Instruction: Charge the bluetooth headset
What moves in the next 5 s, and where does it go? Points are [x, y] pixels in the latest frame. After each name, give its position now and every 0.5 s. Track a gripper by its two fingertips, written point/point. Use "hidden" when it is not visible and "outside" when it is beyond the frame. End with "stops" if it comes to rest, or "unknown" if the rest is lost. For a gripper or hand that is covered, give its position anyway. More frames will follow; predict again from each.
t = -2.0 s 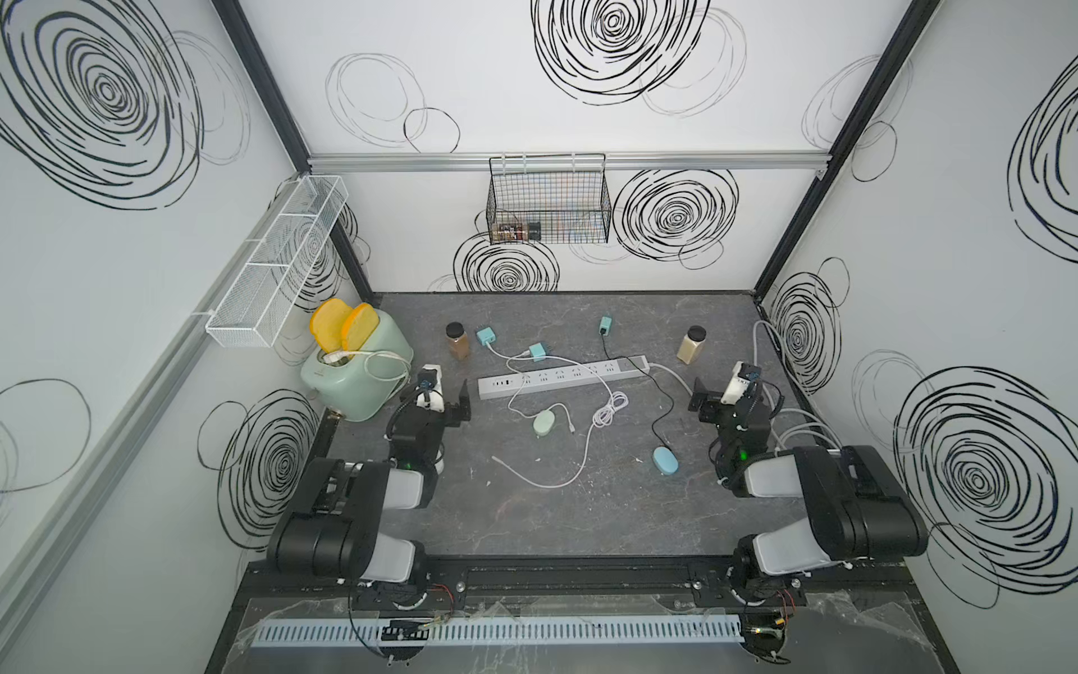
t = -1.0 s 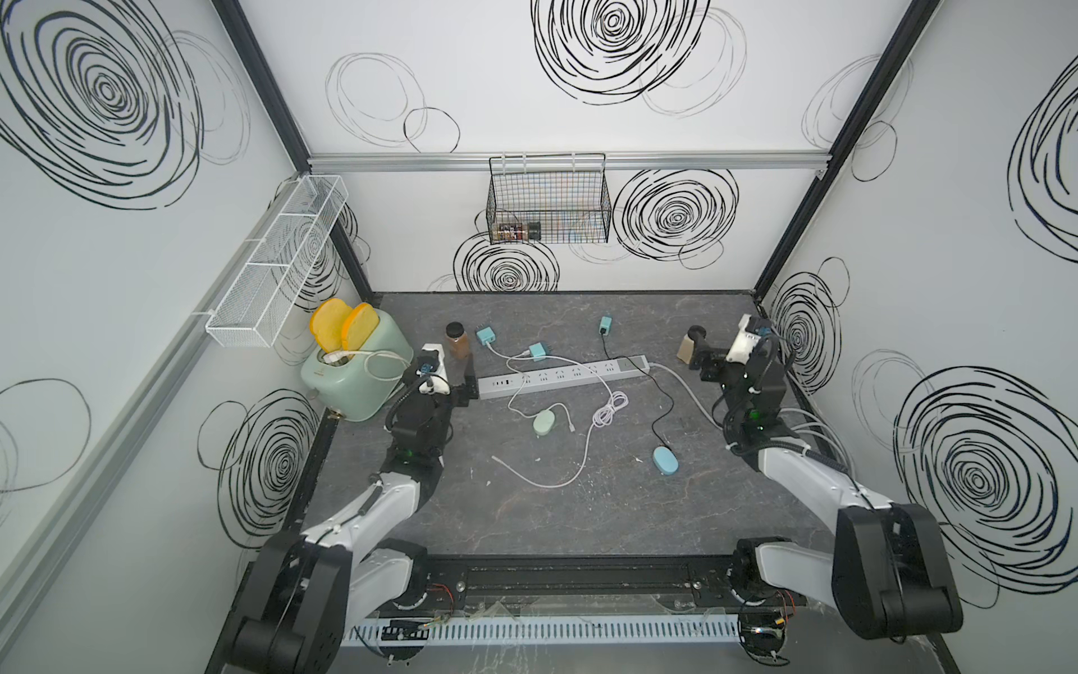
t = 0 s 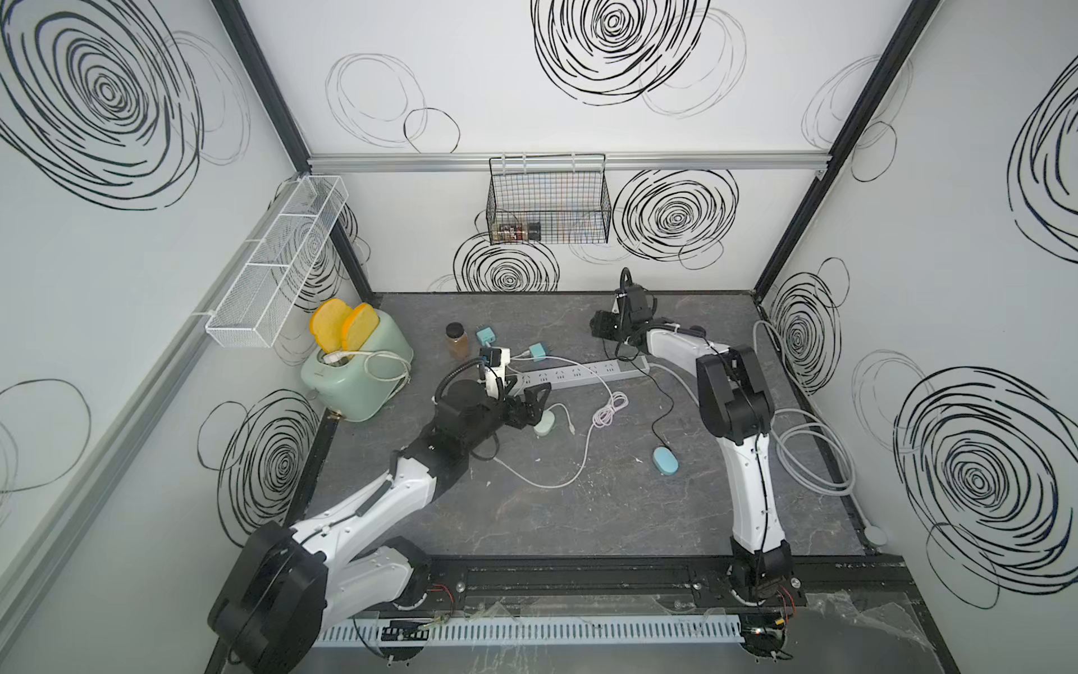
teal charger with black cable: hidden hidden hidden [620, 344] [608, 371] [605, 380] [602, 389] [598, 396] [598, 396] [598, 393] [592, 387]
left gripper: [549, 384]/[542, 413] [552, 388]/[542, 416] [557, 386]/[546, 415] [559, 381]/[557, 419] [563, 376]/[573, 421] [581, 380]/[581, 417] [594, 384]/[588, 415] [598, 386]/[591, 414] [600, 390]/[595, 405] [599, 387]/[597, 400] [593, 381]/[597, 395]
right gripper: [593, 320]/[596, 335] [598, 318]/[601, 334] [609, 320]/[612, 334] [616, 338]/[618, 351] [608, 363]/[606, 376] [605, 372]/[601, 387] [602, 381]/[597, 396] [595, 388]/[591, 403] [595, 387]/[590, 403] [604, 379]/[600, 400] [625, 373]/[619, 389]

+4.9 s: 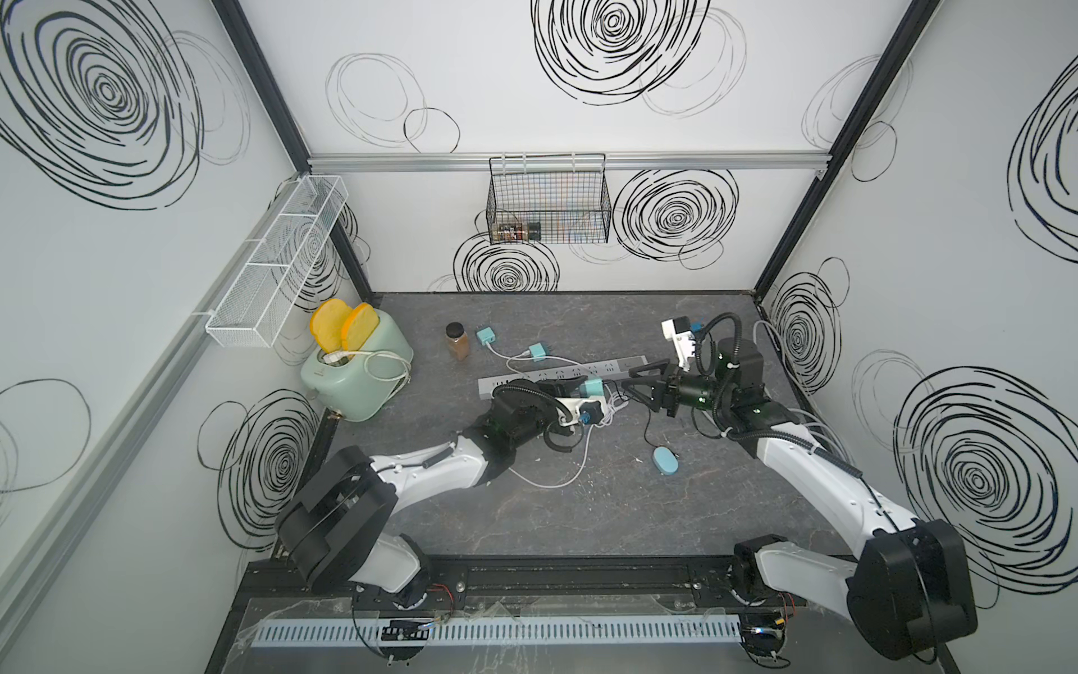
teal charger with black cable: [593, 388] [586, 382] [587, 382] [590, 385] [592, 387] [607, 373] [615, 346] [619, 352] [616, 359] stops
left gripper: [595, 382]/[598, 396] [584, 377]/[593, 389] [584, 377]/[593, 390] [586, 379]/[595, 393] [589, 382]/[598, 395] [577, 378]/[597, 400] [549, 399]/[574, 418] [553, 412]/[571, 433] [554, 418]/[575, 440] stops
right gripper: [628, 371]/[622, 388] [611, 382]/[610, 396] [604, 379]/[604, 395] [599, 377]/[600, 394] [598, 379]/[600, 394] [612, 367]/[613, 381] [620, 338]/[619, 354] [623, 344]/[623, 359] [619, 351]/[619, 366] stops

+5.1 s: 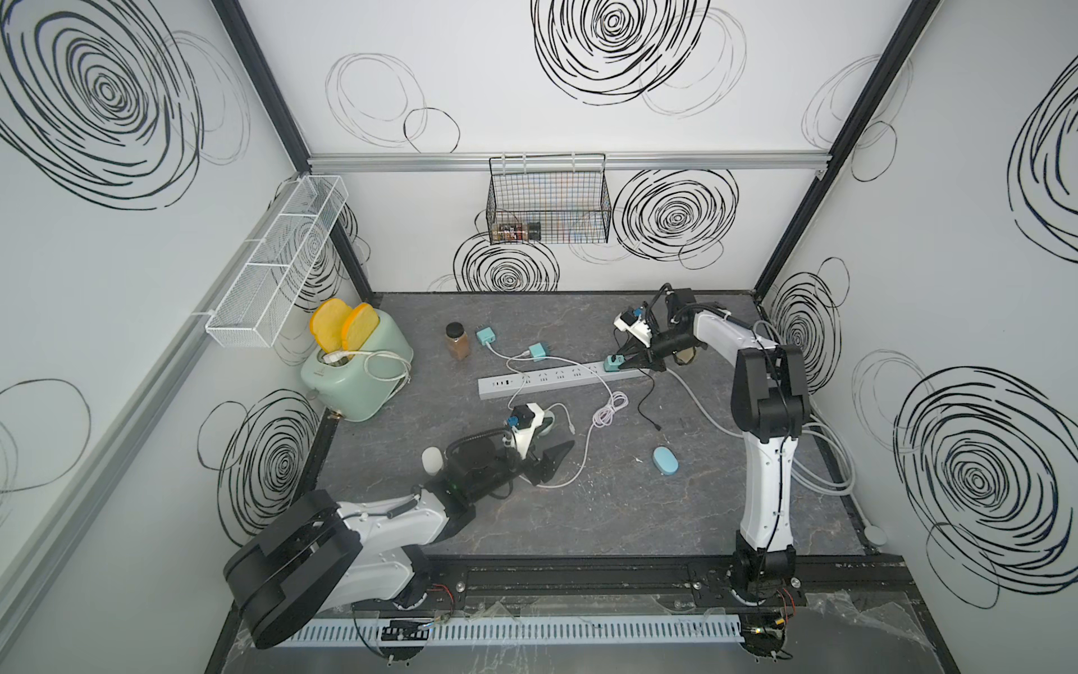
left gripper: [554, 420]/[576, 441] [554, 420]/[574, 441] [552, 420]/[573, 441] [551, 420]/[571, 440] [551, 420]/[569, 440] [551, 420]/[569, 439] [544, 418]/[563, 432] [534, 416]/[552, 423] [515, 374]/[531, 374] [534, 344]/[549, 349] [520, 342]/[536, 349]
right gripper: [615, 354]/[617, 367] [613, 354]/[617, 367] [613, 354]/[617, 367] [611, 354]/[617, 367] [611, 354]/[617, 367] [623, 348]/[621, 369] [631, 361]/[629, 384] [635, 388]/[638, 408] [630, 399]/[642, 420] stops

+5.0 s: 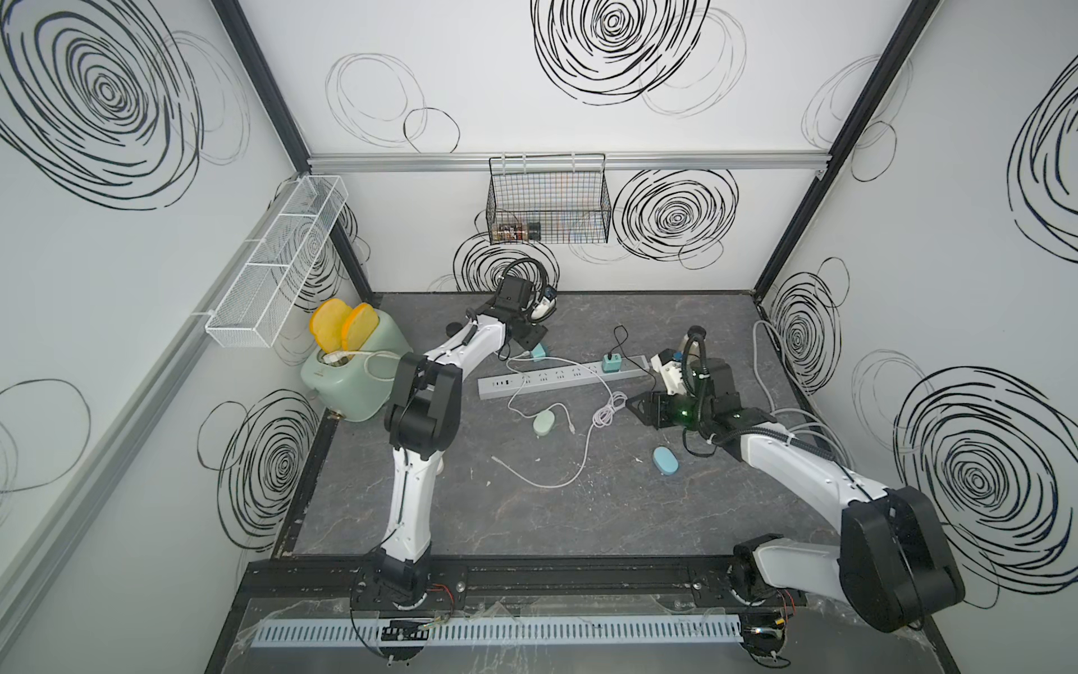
teal charger with white cable: hidden [487, 337] [487, 337] hidden hidden hidden [554, 327] [555, 331] [556, 337] stops
teal charger with white cable: [537, 352] [537, 352] [537, 352] [537, 352] [537, 352] [560, 384] [582, 415] [593, 428] stops
left gripper: [520, 342]/[536, 349] [494, 335]/[510, 337] [482, 332]/[500, 334] [482, 337]/[497, 339] [482, 337]/[495, 339] [512, 327]/[520, 334] [542, 317]/[546, 330] [555, 318]/[555, 333] [557, 325]/[554, 342] stops
right gripper: [627, 401]/[640, 420] [627, 403]/[640, 421] [628, 403]/[642, 421] [628, 403]/[642, 421] [628, 401]/[642, 421] [611, 391]/[611, 408] [593, 380]/[580, 395] [579, 364]/[561, 376] [568, 345]/[550, 355] stops

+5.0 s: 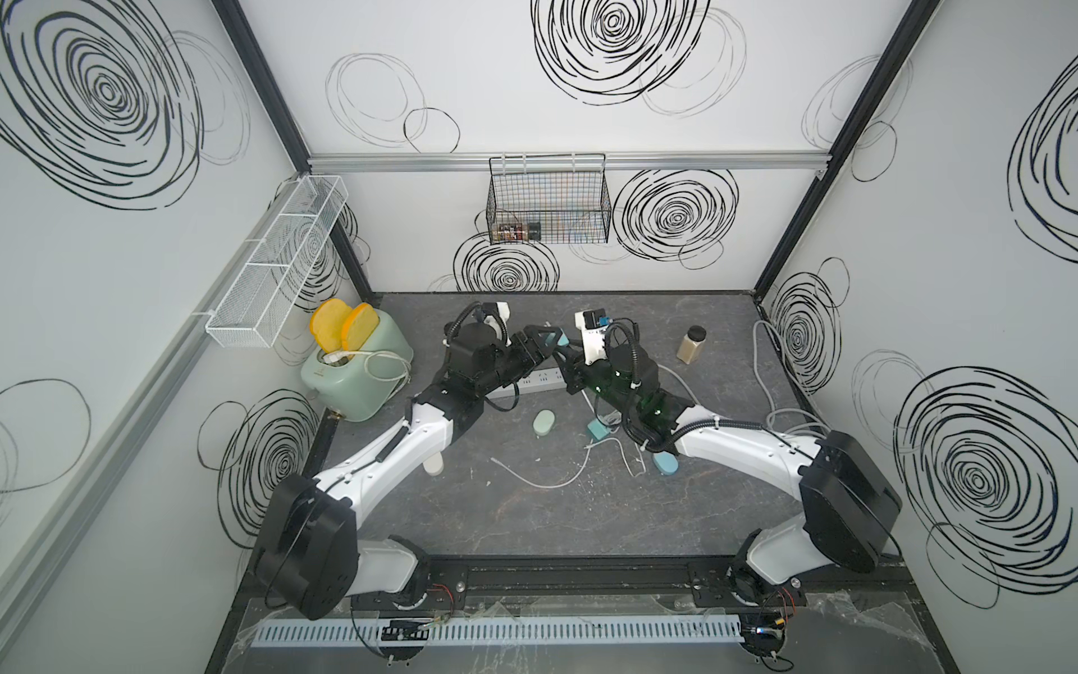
teal charger with white cable: [559, 340] [581, 338] [578, 331] [569, 349] hidden hidden [595, 371] stops
left gripper: [559, 329]/[554, 349] [533, 389]/[551, 406] [512, 435]/[539, 446] [510, 441]/[537, 454] [509, 440]/[537, 453] [518, 420]/[545, 439] [536, 378]/[562, 407] [570, 368]/[579, 401] [582, 363]/[584, 389] [586, 367]/[587, 382] [588, 366]/[591, 379]
right gripper: [564, 339]/[556, 350] [587, 334]/[580, 347] [585, 328]/[580, 341] [572, 356]/[567, 368] [569, 368]/[564, 380] [577, 369]/[572, 382] [600, 366]/[596, 379] [593, 369]/[591, 382] [594, 368]/[591, 382] stops

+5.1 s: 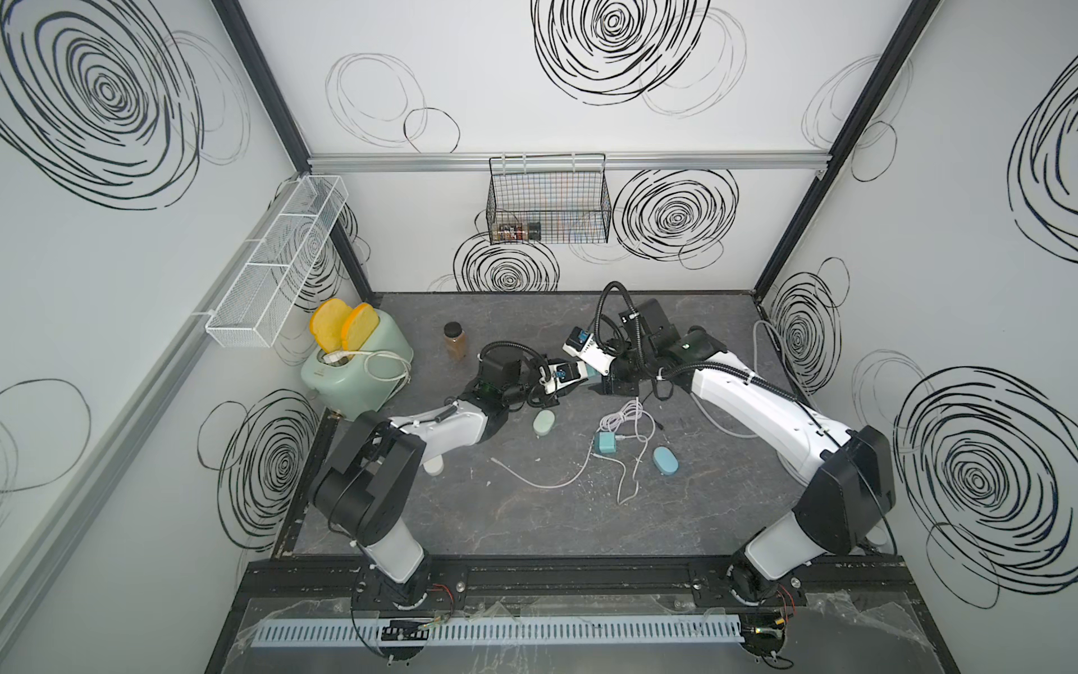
left gripper: [588, 366]/[591, 379] [582, 354]/[588, 368] [582, 356]/[590, 369] [582, 357]/[590, 371] [583, 362]/[593, 376] [586, 366]/[600, 384] [576, 366]/[598, 389] [531, 389]/[555, 402] [500, 418]/[524, 428] [496, 421]/[519, 429] [491, 424]/[515, 431]
right gripper: [601, 364]/[591, 389] [619, 345]/[604, 368] [623, 362]/[601, 378] [613, 364]/[591, 373] [608, 357]/[595, 364] [600, 364]/[591, 372] [595, 364]/[588, 374] [572, 360]/[570, 374] [554, 359]/[558, 376] [542, 363]/[546, 381] [529, 368]/[534, 386]

